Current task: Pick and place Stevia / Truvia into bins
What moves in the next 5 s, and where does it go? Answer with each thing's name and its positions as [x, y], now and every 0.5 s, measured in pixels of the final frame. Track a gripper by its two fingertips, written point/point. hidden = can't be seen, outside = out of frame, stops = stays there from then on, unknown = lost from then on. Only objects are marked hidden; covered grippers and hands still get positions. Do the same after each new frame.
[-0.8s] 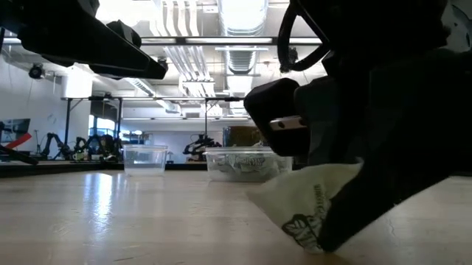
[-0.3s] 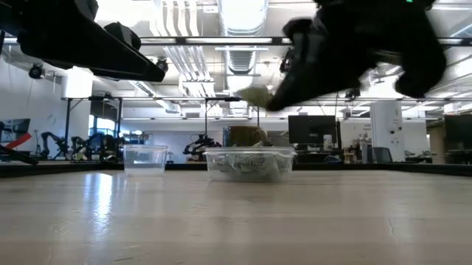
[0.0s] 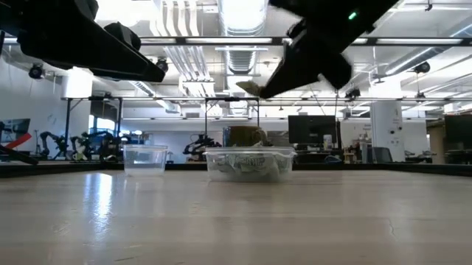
white sweetener packet: [251, 89] [263, 130] [263, 145] stops
robot's left gripper: [162, 79]/[148, 74] [163, 79]/[148, 74] [164, 79]/[151, 75] [183, 15]/[173, 9] outside [199, 29]/[200, 27] [151, 37]/[149, 32] [141, 41]/[138, 37] [130, 53]/[126, 49] [123, 62]/[118, 59] [124, 68]/[119, 64]
robot's right gripper: [266, 94]/[266, 94] [276, 138]/[276, 138] [278, 143]/[279, 139] [275, 86]/[276, 81] [300, 12]/[298, 14] outside/[329, 3] [369, 10]/[359, 19] [381, 26]/[371, 34] [391, 36]/[380, 43] [397, 32]/[384, 39] [395, 35]/[383, 42]

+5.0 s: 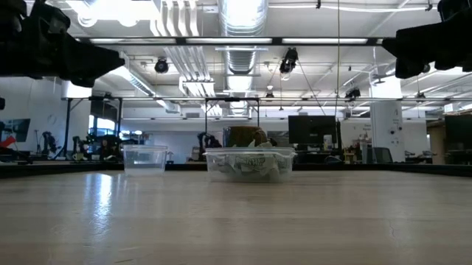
robot's left gripper: [124, 68]/[119, 64] [124, 74]/[119, 71] [125, 76]/[119, 72] [126, 85]/[121, 83] [126, 93]/[121, 91] [126, 97]/[121, 96] stops
robot's right gripper: [395, 35]/[383, 42] [383, 55]/[375, 60] [384, 66]/[374, 70] [382, 89]/[372, 93] [377, 69]/[368, 72] [378, 44]/[372, 48] [377, 56]/[370, 61] stops

